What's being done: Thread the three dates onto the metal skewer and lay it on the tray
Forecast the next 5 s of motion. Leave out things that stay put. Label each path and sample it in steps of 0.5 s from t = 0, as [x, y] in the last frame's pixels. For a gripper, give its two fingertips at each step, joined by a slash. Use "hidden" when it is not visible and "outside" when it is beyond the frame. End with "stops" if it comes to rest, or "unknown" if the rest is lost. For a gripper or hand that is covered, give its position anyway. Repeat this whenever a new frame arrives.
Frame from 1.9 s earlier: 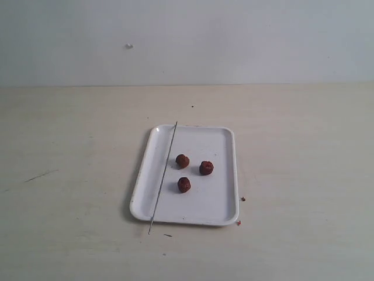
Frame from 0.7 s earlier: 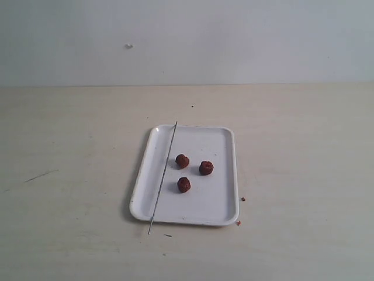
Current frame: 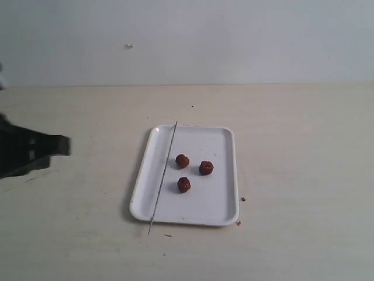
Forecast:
thin metal skewer: [163, 178] [163, 178] [163, 178] [159, 162] [156, 147] [144, 140] [100, 170] [85, 189] [89, 190] [91, 195] [93, 194]
robot's left gripper: [50, 161]/[51, 161] [147, 176]/[163, 179] [155, 191]/[176, 196] [156, 195]/[176, 200] [159, 196]/[161, 197] [141, 155]/[142, 156] [88, 187]/[89, 188] [72, 207]/[73, 209] [71, 208]/[73, 209] [75, 217]/[76, 218] [75, 217]/[76, 219]
robot's right gripper: outside outside outside outside outside outside outside outside outside outside [232, 133]/[233, 118]

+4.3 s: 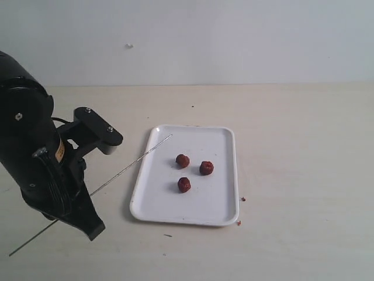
thin metal skewer: [91, 195] [92, 194] [94, 194] [95, 193] [95, 193] [95, 193] [102, 187] [105, 157] [109, 126] [112, 114] [113, 110]
dark red date: [206, 168] [206, 168] [206, 168] [206, 168] hidden hidden hidden hidden [204, 68] [203, 65] [204, 62]
robot's left gripper: [75, 215]/[76, 217] [75, 217]/[76, 219] [71, 220]/[72, 221] [77, 214]/[78, 216] [78, 214]/[79, 215] [78, 214]/[79, 215] [83, 210]/[84, 211] [92, 199]/[93, 201] [90, 145]/[91, 146] [88, 126]/[89, 127] [88, 121]/[89, 122]
robot's right gripper: outside [270, 120]/[272, 115] [211, 160]/[212, 142] [205, 172]/[207, 150] [204, 183]/[207, 161] [204, 178]/[205, 167] [196, 147]/[200, 138] [202, 98]/[209, 96] [199, 76]/[206, 80] [190, 61]/[197, 68] [191, 60]/[199, 67]

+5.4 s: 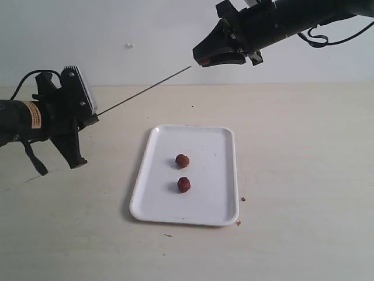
thin metal skewer: [115, 107] [112, 106] [112, 106] [117, 105] [126, 84] [110, 87] [88, 100] [81, 106] stops
dark red date: [204, 60] [197, 62] [185, 66] [165, 73] [151, 57] [134, 63] [116, 72] [111, 77] [112, 78] stops
dark red date: [184, 185] [184, 185] [184, 185] [184, 185] [184, 185] [184, 185] [184, 185] [184, 185] [184, 185] [184, 185] [189, 165]
robot's left gripper: [95, 117]/[95, 119] [97, 115]/[97, 116] [109, 113]/[109, 115] [113, 112]/[114, 114] [109, 109]/[110, 110] [91, 114]/[92, 115] [54, 122]/[55, 122] [65, 128]/[66, 129] stops
robot's right gripper: [191, 56]/[199, 64] [184, 58]/[192, 66] [172, 65]/[181, 72] [145, 69]/[168, 85] [166, 52]/[187, 68] [211, 85]/[233, 81] [176, 151]/[198, 131] [179, 178]/[196, 155] [178, 198]/[199, 177] [173, 201]/[194, 183] [175, 196]/[190, 185]

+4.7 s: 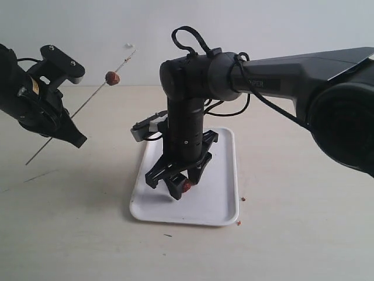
thin metal skewer: [81, 107] [84, 106] [87, 104] [134, 100] [136, 100] [138, 101] [140, 101] [141, 101] [143, 99] [145, 99] [142, 97]
dark red date: [112, 78] [116, 78] [120, 78] [167, 83] [169, 82] [171, 82] [172, 82] [173, 82] [173, 77] [175, 77] [171, 76]
dark red date: [185, 185] [193, 152] [201, 120] hidden hidden hidden [218, 56] [215, 57] [189, 64] [186, 69] [180, 70]
robot's left gripper: [65, 129]/[66, 130] [65, 129]/[66, 130] [66, 128]/[67, 129] [106, 120]/[107, 121] [120, 122]/[121, 123] [122, 119]/[123, 120] [117, 118]/[118, 119] [117, 118]/[118, 119] [122, 120]/[123, 121] [125, 118]/[126, 119] [125, 118]/[126, 119]
robot's right gripper: [174, 200]/[193, 184] [178, 194]/[188, 187] [188, 144]/[198, 139] [228, 62]/[234, 67] [221, 45]/[226, 52] [209, 48]/[214, 56] [209, 49]/[215, 57] [206, 52]/[212, 60] [179, 59]/[185, 66] [168, 66]/[182, 79] [190, 64]/[209, 80]

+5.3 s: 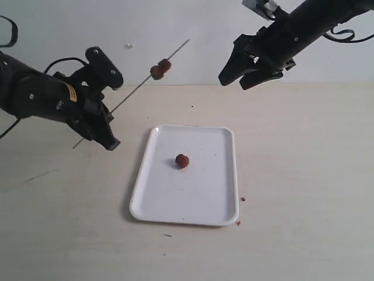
thin metal skewer: [131, 94] [99, 103] [95, 105] [95, 106] [96, 107] [122, 111] [153, 115] [161, 111] [162, 109] [163, 107] [167, 103]
dark red date: [157, 73] [125, 76] [121, 77] [120, 77] [122, 78] [150, 85] [179, 87] [185, 81] [186, 79] [186, 77] [189, 72]
dark red date: [164, 66] [130, 68] [126, 70] [126, 71] [128, 72] [157, 78] [186, 79] [191, 72] [192, 70] [192, 68] [195, 64]
dark red date: [182, 161] [182, 161] [182, 161] [183, 162] [196, 135] [207, 71] [234, 48] [220, 40] [214, 32] [210, 30] [210, 31]
robot's left gripper: [109, 117]/[109, 118] [85, 126]/[86, 127] [81, 128]/[82, 129] [81, 128]/[82, 129] [81, 128]/[82, 129] [106, 135]/[107, 136] [135, 141]/[136, 142] [146, 139]/[147, 140] [148, 138]/[149, 139] [149, 137]/[150, 137] [150, 136]/[151, 137]
robot's right gripper: [219, 82]/[240, 87] [181, 143]/[200, 124] [171, 171]/[189, 150] [175, 172]/[187, 159] [184, 161]/[194, 152] [197, 68]/[206, 72] [224, 43]/[231, 50] [213, 33]/[218, 42] [205, 22]/[209, 32] [202, 22]/[206, 31] [202, 25]/[206, 33]

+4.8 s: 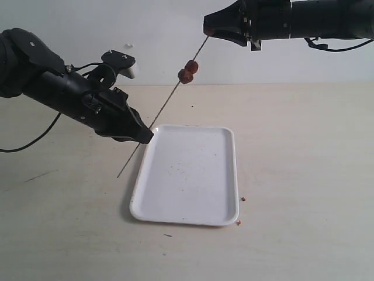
thin metal skewer: [163, 107] [171, 98] [179, 90] [185, 85] [186, 84] [191, 86] [190, 88] stops
dark red date: [185, 76] [193, 68] [200, 60] [205, 54] [206, 53] [212, 56] [212, 60] stops
dark red date: [192, 67] [199, 60] [206, 52] [211, 46] [211, 44] [218, 47] [218, 51] stops
dark red date: [209, 30] [211, 32] [212, 34] [213, 34] [213, 31] [213, 28] [223, 17] [230, 15] [237, 15] [243, 16] [240, 17]
robot's left gripper: [149, 137]/[150, 137] [153, 133]/[153, 134] [171, 110]/[172, 110] [173, 111]/[174, 112] [175, 111]/[176, 112] [177, 113]/[177, 114] [176, 116]/[177, 116] stops
robot's right gripper: [202, 22]/[206, 31] [202, 26]/[206, 34] [203, 25]/[208, 33] [202, 27]/[206, 35] [203, 23]/[207, 31] [203, 21]/[207, 31] [207, 10]/[209, 19] [236, 1]/[238, 11] [234, 10]/[237, 19] [235, 7]/[237, 16] [231, 8]/[233, 18]

